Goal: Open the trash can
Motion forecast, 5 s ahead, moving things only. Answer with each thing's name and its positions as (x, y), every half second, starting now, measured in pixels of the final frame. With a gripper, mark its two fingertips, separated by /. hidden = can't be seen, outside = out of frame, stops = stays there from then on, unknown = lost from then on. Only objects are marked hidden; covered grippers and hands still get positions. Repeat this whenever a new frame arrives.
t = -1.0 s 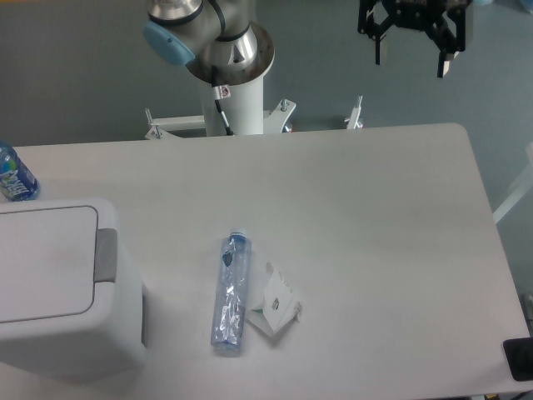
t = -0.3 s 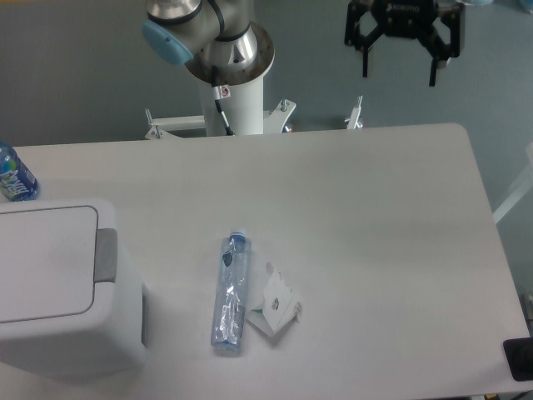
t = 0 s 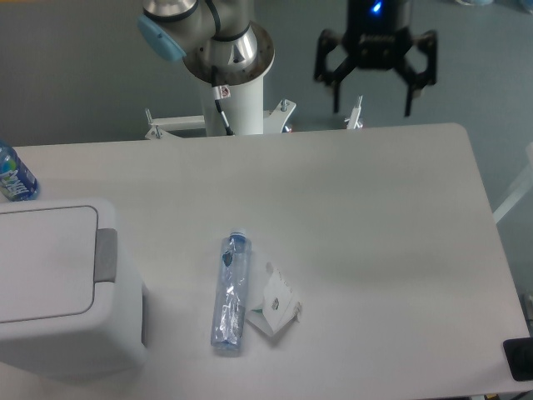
gripper: (408, 112)/(342, 110) (313, 174)/(248, 173) (242, 225)/(175, 223) (203, 251)/(136, 247) (195, 254)/(129, 249) (185, 255)/(119, 249) (186, 258)/(120, 252) stops

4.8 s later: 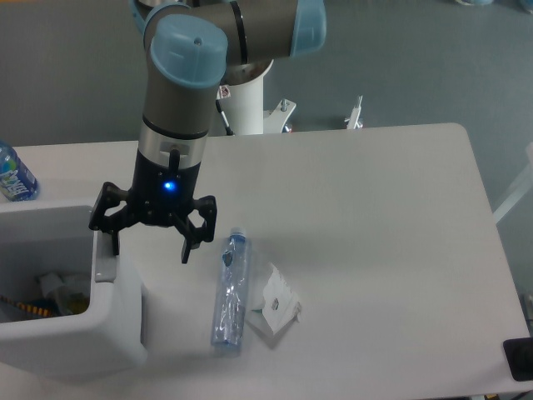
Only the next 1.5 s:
gripper: (185, 261)/(120, 256) (182, 259)/(115, 252) (286, 236)/(217, 251) (368, 190)/(302, 197)

